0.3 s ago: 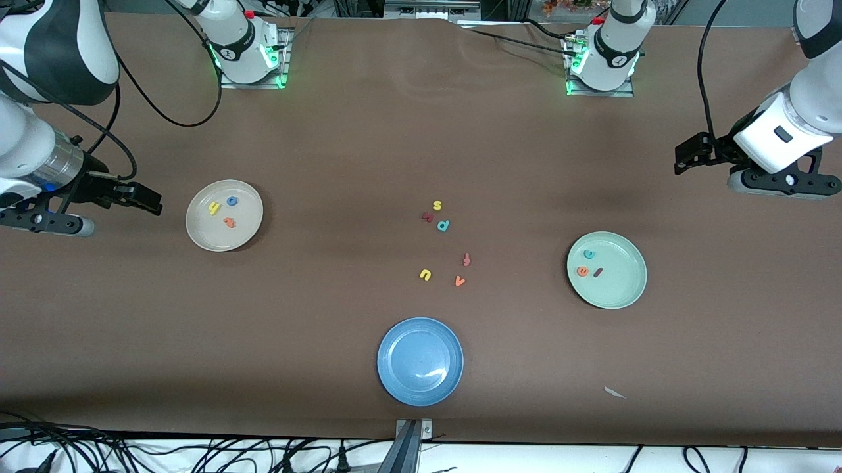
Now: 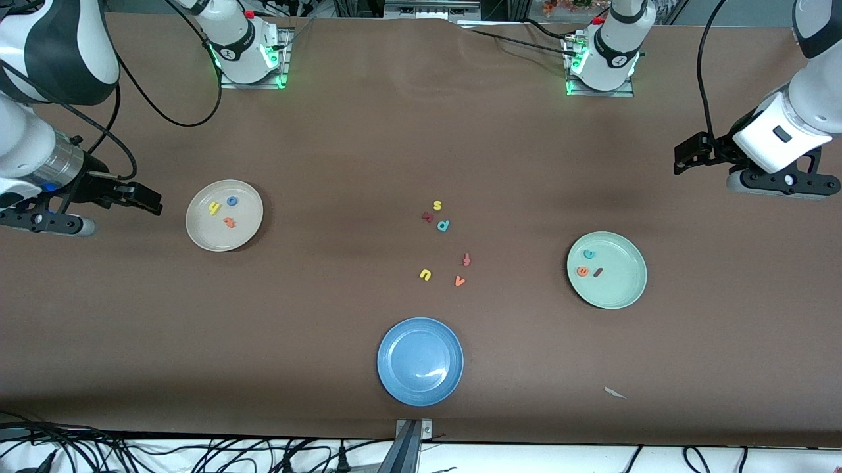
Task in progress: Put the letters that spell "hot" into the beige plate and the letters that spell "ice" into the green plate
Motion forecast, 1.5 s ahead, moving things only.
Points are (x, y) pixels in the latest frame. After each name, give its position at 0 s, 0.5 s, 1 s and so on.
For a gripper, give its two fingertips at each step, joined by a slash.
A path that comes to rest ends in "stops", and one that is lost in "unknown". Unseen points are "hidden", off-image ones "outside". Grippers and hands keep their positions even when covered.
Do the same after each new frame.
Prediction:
robot's right gripper: (113, 205)/(159, 211) (114, 205)/(159, 211) (138, 204)/(181, 210) (150, 204)/(191, 208)

